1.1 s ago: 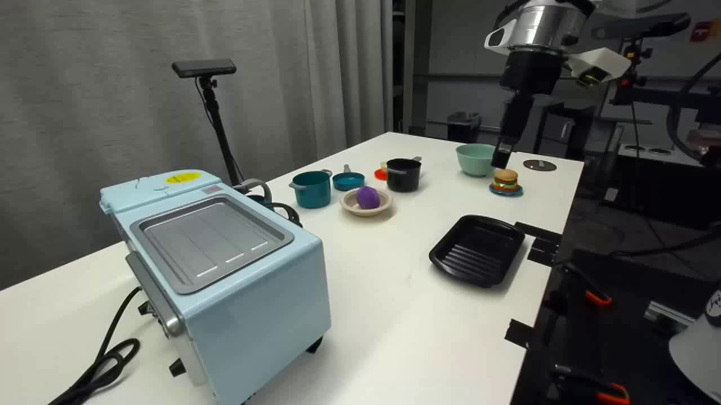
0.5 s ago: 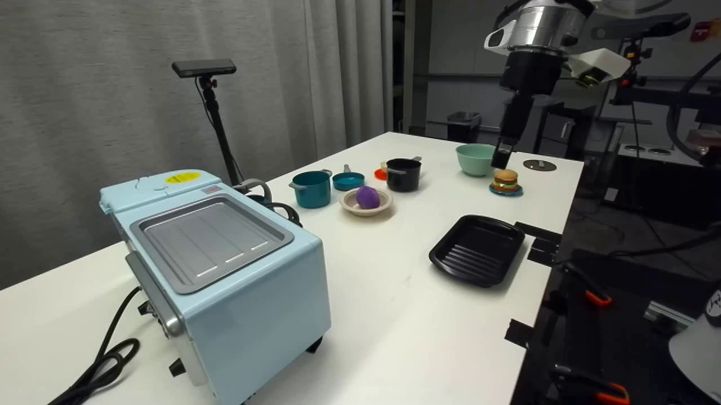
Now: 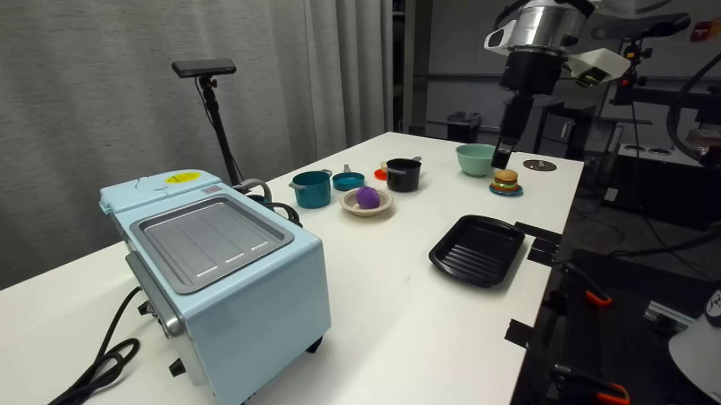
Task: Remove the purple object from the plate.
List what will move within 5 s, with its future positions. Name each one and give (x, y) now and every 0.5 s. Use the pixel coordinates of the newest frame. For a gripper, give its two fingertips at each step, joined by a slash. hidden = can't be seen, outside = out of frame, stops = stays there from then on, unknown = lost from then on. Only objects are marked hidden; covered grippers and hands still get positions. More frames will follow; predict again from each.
purple plush toy: (367, 198) (367, 198) (367, 198) (367, 198) (367, 198) (367, 198) (368, 198) (365, 194) (354, 180) (345, 172) (354, 186)
gripper: (498, 159)/(497, 167) (498, 159)/(497, 167) (492, 154)/(490, 161) (447, 151)/(436, 159) (402, 169)/(386, 178) (388, 179)/(370, 188) (381, 188)/(361, 196) (370, 192)/(359, 196) (359, 183)/(355, 184) (341, 165)/(336, 166) (349, 184)/(345, 185)

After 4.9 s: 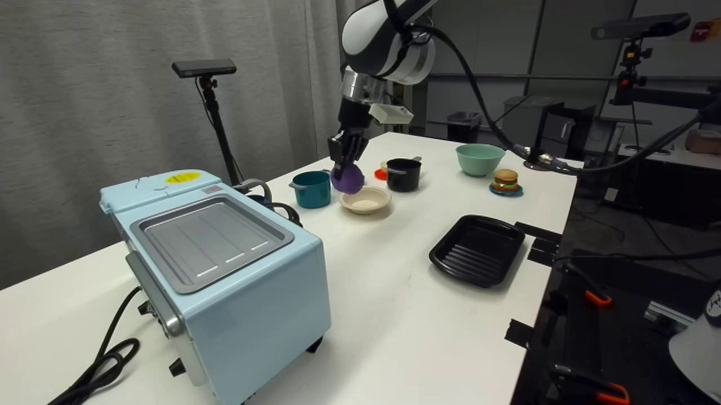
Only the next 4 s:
purple plush toy: (347, 178) (372, 209) (397, 243) (400, 254) (403, 264) (399, 272) (394, 278) stops
gripper: (344, 176)/(339, 177) (367, 208)/(364, 210) (390, 241)/(388, 244) (396, 255)/(393, 259) (394, 245)/(386, 257) (386, 220)/(376, 230) (389, 199)/(380, 207) (400, 189)/(392, 196) (402, 188)/(395, 195)

